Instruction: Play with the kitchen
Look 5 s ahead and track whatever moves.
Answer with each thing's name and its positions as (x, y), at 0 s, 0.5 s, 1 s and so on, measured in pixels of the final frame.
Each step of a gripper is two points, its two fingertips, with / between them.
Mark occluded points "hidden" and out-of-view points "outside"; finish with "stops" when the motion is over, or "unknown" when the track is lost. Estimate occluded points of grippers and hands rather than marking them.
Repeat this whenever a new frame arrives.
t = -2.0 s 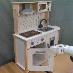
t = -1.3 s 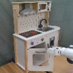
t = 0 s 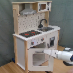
white oven door with window: (41, 60) (41, 60) (41, 60) (41, 60) (40, 59) (40, 58) (39, 58) (38, 57) (37, 56) stops
gripper: (43, 51)/(46, 52) (42, 52)/(46, 54) (42, 53)/(46, 56) (43, 52)/(46, 56) (45, 51)/(48, 55) (46, 47)/(49, 52) (44, 46)/(47, 50) (42, 45)/(45, 49) (40, 46)/(44, 49) (38, 43)/(42, 46) (38, 42)/(41, 45)

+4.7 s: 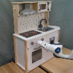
gripper: (38, 43)/(41, 46) (38, 42)/(41, 45) (38, 42)/(41, 43) (36, 41)/(40, 42) (35, 42)/(39, 42) (33, 43)/(37, 42) (31, 44)/(36, 43) (30, 45)/(35, 43) (29, 45)/(34, 42) (32, 43)/(32, 43) (32, 43)/(32, 43)

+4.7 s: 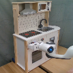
gripper: (32, 43)/(32, 43) (32, 43)/(32, 43) (32, 43)/(32, 43) (32, 43)/(32, 43) (32, 43)/(32, 43) (32, 43)/(32, 43) (32, 43)/(32, 43) (31, 42)/(34, 46) (33, 42)/(36, 46) (34, 42)/(38, 45) (35, 42)/(39, 44)

